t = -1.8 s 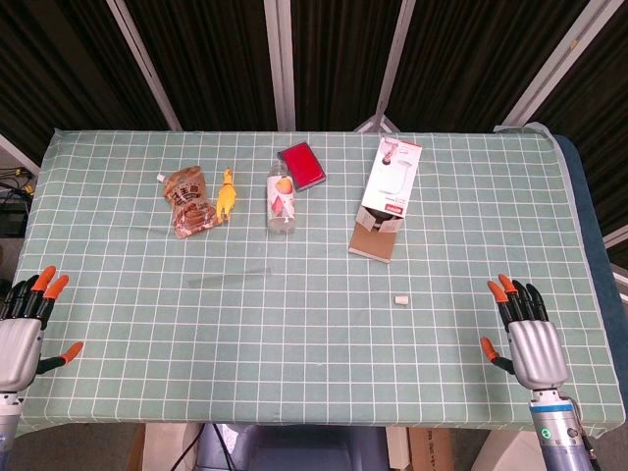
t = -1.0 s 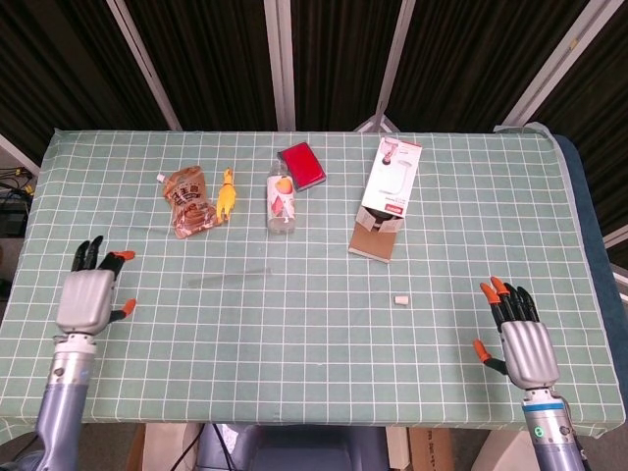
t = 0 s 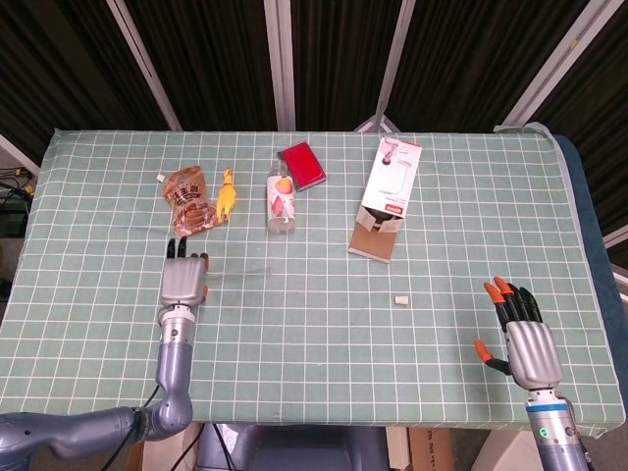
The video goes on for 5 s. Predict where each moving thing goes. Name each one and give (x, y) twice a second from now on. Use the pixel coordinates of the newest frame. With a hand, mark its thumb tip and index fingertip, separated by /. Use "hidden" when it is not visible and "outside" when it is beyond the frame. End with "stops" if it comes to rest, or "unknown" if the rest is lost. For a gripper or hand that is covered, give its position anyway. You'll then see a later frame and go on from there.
clear glass test tube: (230, 278) (230, 278) (230, 277) (233, 276) (240, 271) (243, 263) (237, 256) (231, 252) (228, 251) (231, 250) (244, 253)
small white stopper: (401, 300) (401, 300) (401, 300) (401, 300) (401, 300) (401, 300) (401, 300) (401, 300) (401, 300) (399, 296) (396, 279)
left robot hand: (206, 287)/(207, 268) (213, 287)/(215, 269) (219, 287)/(221, 271) (223, 283)/(226, 270) (228, 275)/(232, 264) (225, 267)/(232, 255) (219, 262)/(225, 250) (212, 258)/(219, 245) (210, 256)/(216, 243) (213, 256)/(219, 244) (229, 260)/(234, 248)
right robot hand: (477, 341)/(486, 284) (476, 342)/(486, 284) (475, 342)/(486, 285) (475, 342)/(486, 285) (470, 339)/(477, 285) (444, 328)/(444, 288) (415, 314)/(412, 291) (410, 308)/(409, 290) (408, 306)/(407, 293) (404, 302)/(405, 290) (401, 286)/(403, 274)

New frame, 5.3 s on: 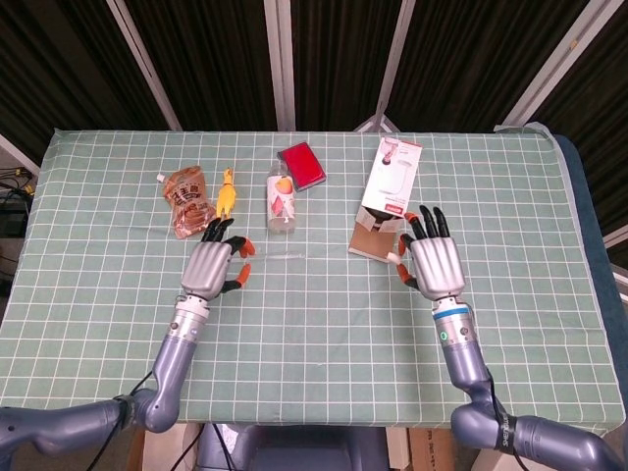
clear glass test tube: (259, 257) (281, 260) (292, 263) (298, 264) (298, 265) (299, 267) stops
small white stopper: (394, 258) (368, 251) (354, 259) (349, 262) (346, 264) (343, 266) (342, 267) stops
left robot hand: (248, 265)/(253, 253) (267, 269)/(271, 257) (276, 271)/(280, 260) (279, 274)/(284, 262) (279, 274)/(284, 262) (281, 275)/(285, 263) (281, 276)/(286, 264) stops
right robot hand: (399, 265)/(401, 253) (377, 256)/(371, 244) (364, 263)/(354, 250) (359, 267)/(349, 254) (356, 269)/(346, 255) (353, 271)/(343, 256) (351, 272)/(342, 256) stops

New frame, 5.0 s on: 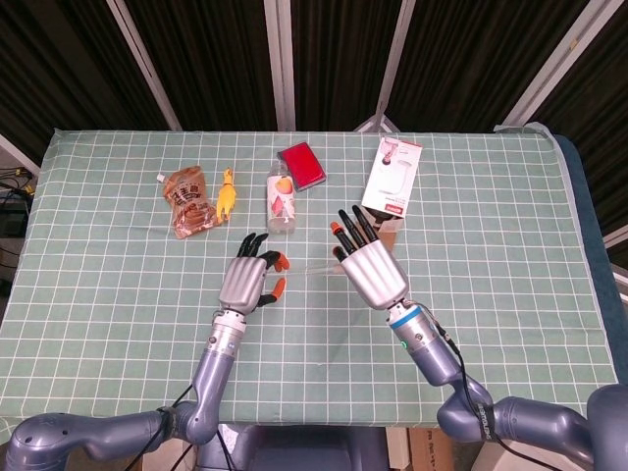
clear glass test tube: (298, 272) (295, 272) (294, 273) (295, 274) (293, 274) (293, 275) (293, 276) (293, 276) (290, 274) (285, 272) (277, 278)
small white stopper: (339, 270) (338, 270) (337, 271) (338, 271) (335, 272) (331, 275) (330, 276) (330, 276) (329, 273) (325, 270) (319, 282)
left robot hand: (284, 279)/(287, 268) (281, 279)/(286, 268) (281, 280)/(285, 269) (282, 281)/(286, 270) (279, 281)/(284, 270) (279, 281)/(284, 270) (280, 282)/(284, 271) (281, 282)/(285, 271) (278, 280)/(282, 269) (272, 279)/(276, 267) (265, 281)/(270, 271)
right robot hand: (348, 275)/(339, 259) (347, 275)/(339, 260) (345, 276)/(337, 261) (346, 276)/(338, 261) (343, 277)/(335, 263) (340, 280)/(330, 266) (338, 282)/(328, 267) (339, 283)/(327, 268) (344, 283)/(325, 254) (353, 281)/(324, 233) (368, 275)/(340, 222)

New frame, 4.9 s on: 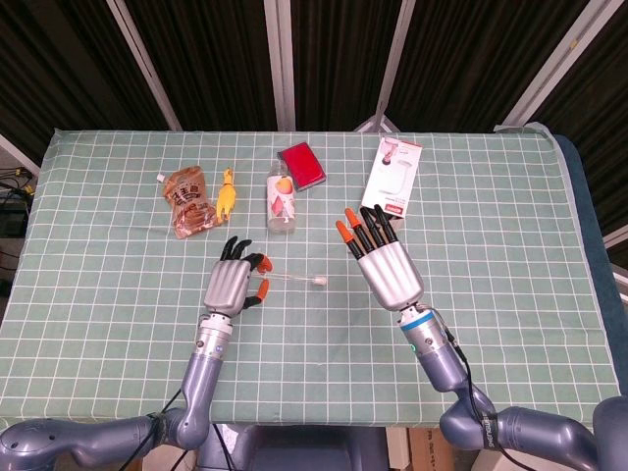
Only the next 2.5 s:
clear glass test tube: (279, 277) (272, 283) (255, 287) (241, 290) (236, 293) (234, 296)
small white stopper: (320, 281) (314, 287) (296, 290) (282, 294) (277, 296) (277, 298)
left robot hand: (266, 280)/(271, 270) (260, 286)/(265, 275) (239, 290)/(244, 280) (226, 294)/(229, 284) (219, 297)/(223, 282) (216, 300)/(220, 277)
right robot hand: (366, 276)/(338, 223) (376, 272)/(350, 218) (376, 271)/(352, 220) stops

